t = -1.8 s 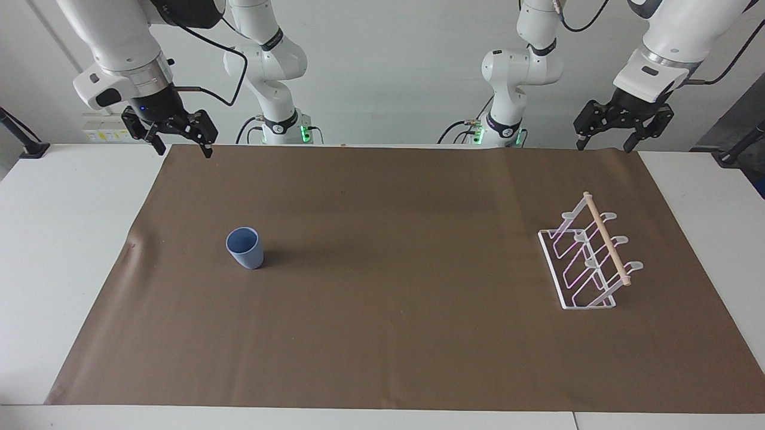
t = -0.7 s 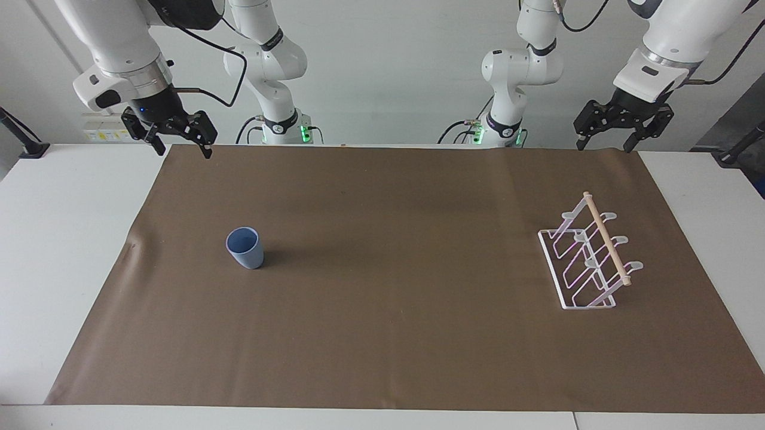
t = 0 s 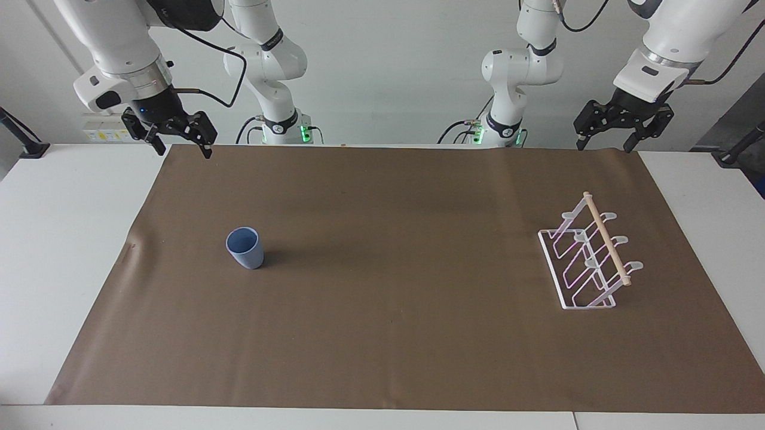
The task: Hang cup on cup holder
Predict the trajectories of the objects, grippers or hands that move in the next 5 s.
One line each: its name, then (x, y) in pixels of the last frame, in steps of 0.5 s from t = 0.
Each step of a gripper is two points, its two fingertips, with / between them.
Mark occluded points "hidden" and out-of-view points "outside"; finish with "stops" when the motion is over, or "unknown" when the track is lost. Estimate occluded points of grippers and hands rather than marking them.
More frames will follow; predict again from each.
blue cup: (245, 247) (245, 247) (245, 247) (245, 247) (245, 247) (245, 247) (245, 247) (245, 250) (245, 245) (267, 228) (299, 210)
robot's right gripper: (164, 152)/(207, 155) (165, 155)/(208, 158) (175, 178)/(216, 179) (190, 214)/(228, 214) (198, 242)/(234, 241) (206, 247)/(241, 245) (210, 248)/(241, 247) (228, 250)/(231, 250) (225, 247)/(227, 247) (246, 230)/(247, 229) (277, 218)/(278, 217)

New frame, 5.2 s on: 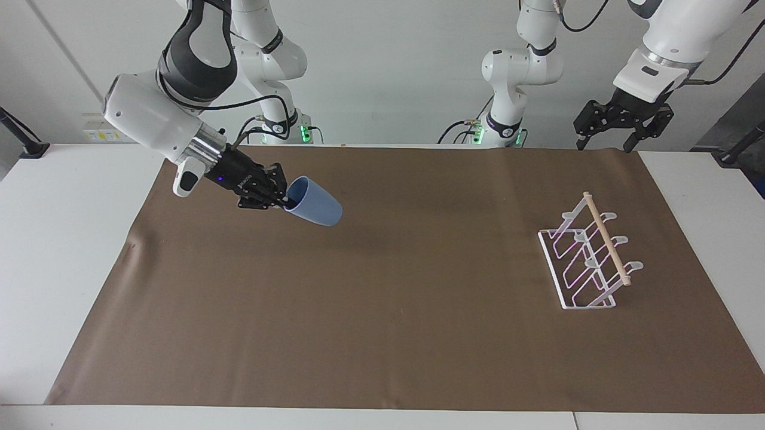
blue cup: (313, 202) (344, 178) (362, 163) (386, 161) (406, 160) stops
robot's left gripper: (583, 147)/(627, 148) (555, 146)/(597, 147) (514, 139)/(547, 137) (486, 137)/(508, 129) (470, 139)/(478, 124) (454, 169)/(449, 140) (449, 178)/(436, 142) (435, 176)/(420, 139) (435, 181)/(418, 145) stops
robot's right gripper: (292, 210)/(294, 208) (326, 186)/(327, 185) (341, 177)/(341, 175) (372, 171)/(372, 170) (390, 167)/(391, 166) stops

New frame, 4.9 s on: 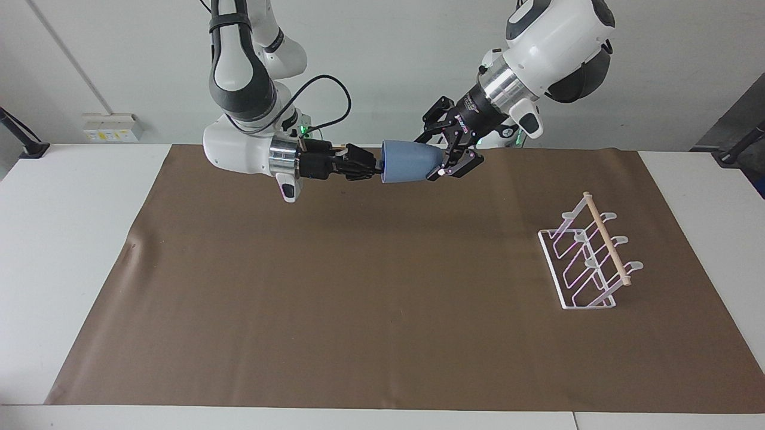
blue cup: (411, 161) (412, 167) (415, 168) (448, 176) (492, 189) (536, 203) (594, 231) (599, 244) (600, 264) (590, 262) (579, 272)
robot's left gripper: (431, 178)/(418, 149) (432, 180)/(419, 153) (439, 183)/(425, 156) (468, 185)/(453, 158) (515, 195)/(497, 172) (573, 211)/(559, 191) (618, 235)/(612, 214) (624, 260)/(630, 237) (609, 272)/(618, 251) (594, 268)/(605, 249) (595, 267)/(607, 245)
robot's right gripper: (394, 169)/(394, 168) (396, 170)/(396, 167) (395, 171)/(397, 165) (381, 181)/(385, 175) (345, 196)/(354, 188) (302, 205)/(330, 191) (257, 212)/(294, 202) (224, 207)/(266, 200) (177, 173)/(222, 169) (159, 138)/(202, 138) (159, 137)/(202, 138)

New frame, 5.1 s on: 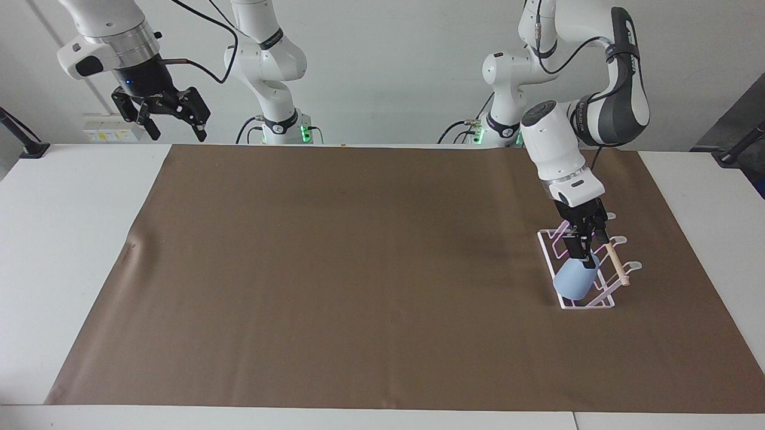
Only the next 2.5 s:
robot's left gripper: (594, 267)/(607, 244) (580, 259)/(595, 235) (555, 228)/(576, 207) (562, 176)/(601, 167) (563, 158)/(605, 158) (571, 148)/(615, 149)

